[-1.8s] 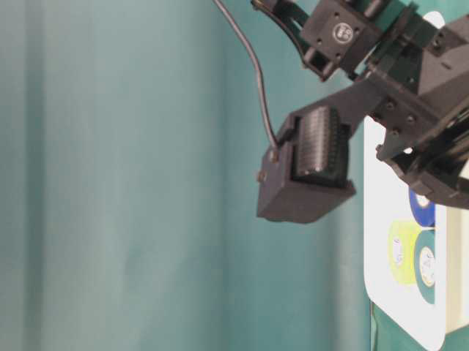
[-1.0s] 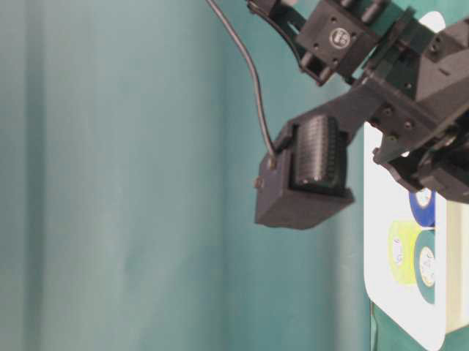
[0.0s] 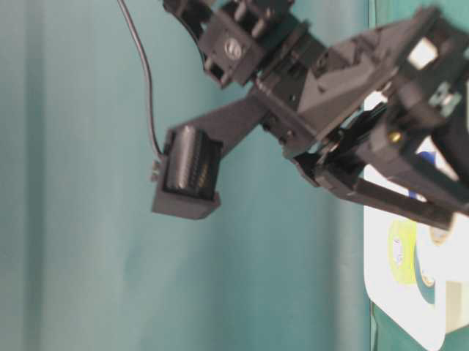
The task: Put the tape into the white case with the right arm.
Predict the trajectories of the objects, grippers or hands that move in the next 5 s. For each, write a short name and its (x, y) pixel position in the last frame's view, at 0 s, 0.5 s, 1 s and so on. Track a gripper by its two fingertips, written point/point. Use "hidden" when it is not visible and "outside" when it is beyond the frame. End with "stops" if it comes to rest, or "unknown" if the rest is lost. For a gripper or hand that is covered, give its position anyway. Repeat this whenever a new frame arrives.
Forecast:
white tape roll: (447, 235) (381, 194) (355, 186) (369, 178) (399, 169) (405, 167) stops
robot's right gripper: outside (400, 201)/(395, 198) (366, 194)/(363, 191) (372, 196)/(359, 187) (391, 182)/(369, 169) (389, 77)/(366, 75) (401, 4)/(377, 11) outside outside outside/(417, 1) outside/(440, 159)

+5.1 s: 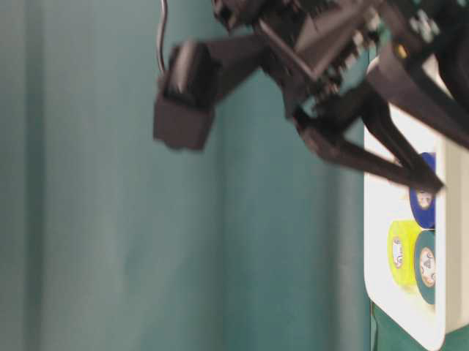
red tape roll: hidden hidden hidden hidden hidden hidden hidden hidden (374, 327) (355, 295) (351, 192)
robot's right gripper: outside/(449, 183) outside outside outside outside outside outside outside outside/(395, 350) (360, 315)/(357, 310) (346, 203)/(343, 199)

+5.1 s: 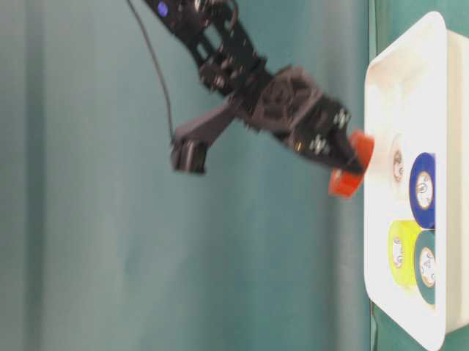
red tape roll: (351, 165) (370, 111) (399, 104) (421, 100) (422, 102) (422, 102) (422, 102) (422, 102) (422, 102) (422, 102) hidden
robot's right gripper: (356, 179)/(353, 175) (378, 118)/(375, 115) (383, 117)/(374, 109) (406, 96)/(384, 82) outside outside outside outside outside outside outside

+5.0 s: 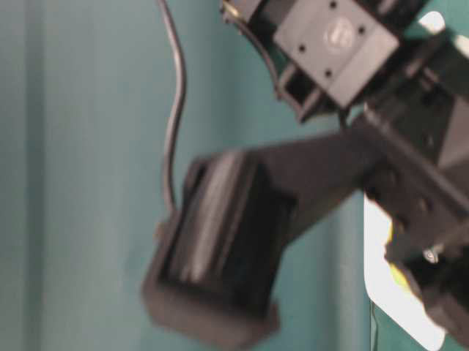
black tape roll: hidden hidden hidden hidden hidden hidden hidden hidden (396, 316) (375, 294) (376, 227)
robot's right gripper: outside outside outside outside outside outside outside outside (373, 315)/(370, 310) (353, 294)/(351, 289) (365, 240)/(363, 236)

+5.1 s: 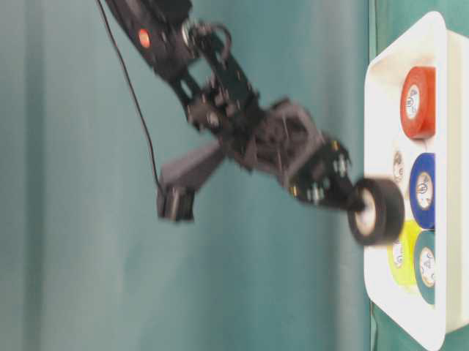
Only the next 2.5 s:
black tape roll: (376, 211) (383, 163) (391, 114) (407, 95) (423, 94) (426, 94)
robot's right gripper: (362, 216)/(360, 213) (360, 102)/(358, 100) (370, 97)/(368, 94) (376, 98)/(374, 96) (386, 109)/(365, 87) (379, 90)/(360, 72)

